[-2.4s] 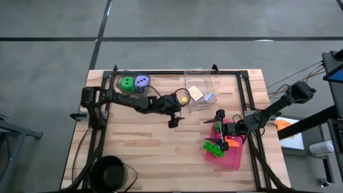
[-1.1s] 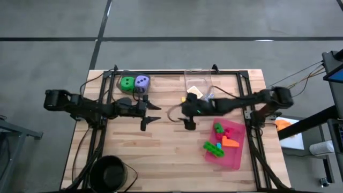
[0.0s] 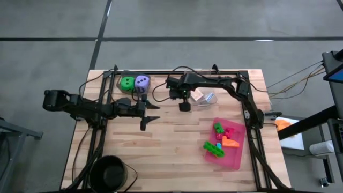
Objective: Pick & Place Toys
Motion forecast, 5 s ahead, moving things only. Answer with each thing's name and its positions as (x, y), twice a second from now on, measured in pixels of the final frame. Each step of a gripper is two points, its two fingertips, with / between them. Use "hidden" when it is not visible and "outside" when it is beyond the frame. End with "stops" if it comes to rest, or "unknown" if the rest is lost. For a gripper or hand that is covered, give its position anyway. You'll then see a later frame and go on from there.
yellow toy block: hidden (186, 100) hidden hidden hidden (163, 131) (178, 135) (194, 138) (216, 129) (218, 131) (218, 136)
robot's right gripper: (182, 106)/(182, 96) (184, 105)/(184, 95) (184, 106)/(184, 97) (183, 104)/(183, 101) (176, 112)/(175, 109) (164, 134)/(163, 131) (174, 144)/(172, 140) (193, 141)/(192, 137) (214, 133)/(215, 129) (217, 134)/(219, 130) (214, 138)/(219, 128)

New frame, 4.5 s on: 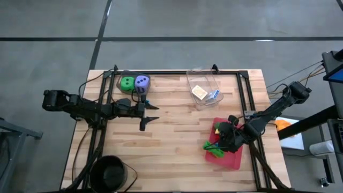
yellow toy block: (218, 131) (218, 136) (223, 138) (214, 142) stops
robot's left gripper: (159, 109)/(159, 118) (159, 109)/(159, 118) (159, 109)/(159, 118) (159, 109)/(159, 118) (159, 109)/(159, 118) (159, 110)/(159, 118) (151, 102)/(156, 108) (152, 103)/(157, 108) (147, 100)/(153, 105) (147, 102)/(153, 107) (154, 109)/(159, 115)
robot's right gripper: (217, 134)/(219, 130) (214, 138)/(219, 128) (220, 142)/(225, 132) (216, 145)/(220, 136) (197, 150)/(197, 137) (203, 144)/(202, 130) (209, 136)/(207, 123) stops

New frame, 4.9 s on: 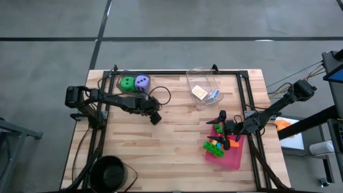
blue toy block: hidden hidden hidden hidden hidden hidden hidden (185, 127) (197, 132) (208, 136) (213, 139)
robot's left gripper: (152, 107)/(157, 113) (159, 111)/(163, 117) (155, 107)/(160, 113) (154, 108)/(159, 114) (156, 109)/(161, 115) (157, 111)/(161, 115) (160, 112)/(162, 116) (183, 124)/(183, 128) (202, 131)/(201, 136) (216, 137)/(214, 141) (218, 136)/(215, 143)
robot's right gripper: (207, 136)/(206, 124) (207, 136)/(206, 124) (207, 136)/(206, 124) (207, 136)/(206, 124) (207, 136)/(206, 124) (207, 136)/(206, 124) (206, 135)/(206, 123) (205, 135)/(205, 122) (217, 136)/(216, 122) (223, 140)/(220, 125) (222, 140)/(219, 126)

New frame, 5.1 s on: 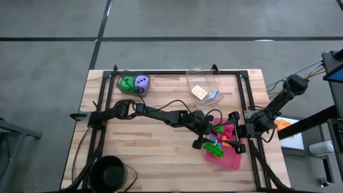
robot's left gripper: (217, 136)/(215, 143) (216, 132)/(213, 139) (184, 122)/(184, 123) (143, 119)/(143, 119) (136, 123)/(136, 124) (136, 123)/(136, 123) (135, 117)/(135, 118) (132, 107)/(132, 108) (133, 106)/(133, 107) (134, 105)/(134, 105) (134, 104)/(134, 104)
robot's right gripper: (222, 141)/(219, 126) (218, 137)/(217, 123) (215, 136)/(215, 123) (216, 136)/(215, 123) (221, 128)/(220, 116) (242, 134)/(236, 120) (231, 134)/(227, 121) (227, 127)/(225, 114) (216, 116)/(216, 105) (214, 112)/(214, 102) (215, 112)/(215, 101)

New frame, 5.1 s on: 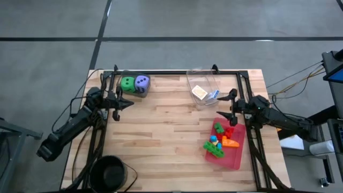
robot's left gripper: (134, 103)/(134, 104) (134, 103)/(134, 104) (134, 103)/(134, 104) (134, 106)/(134, 107) (136, 102)/(136, 102) (138, 113)/(138, 113) stops
robot's right gripper: (216, 112)/(216, 100) (217, 113)/(217, 102) (216, 119)/(216, 107) stops

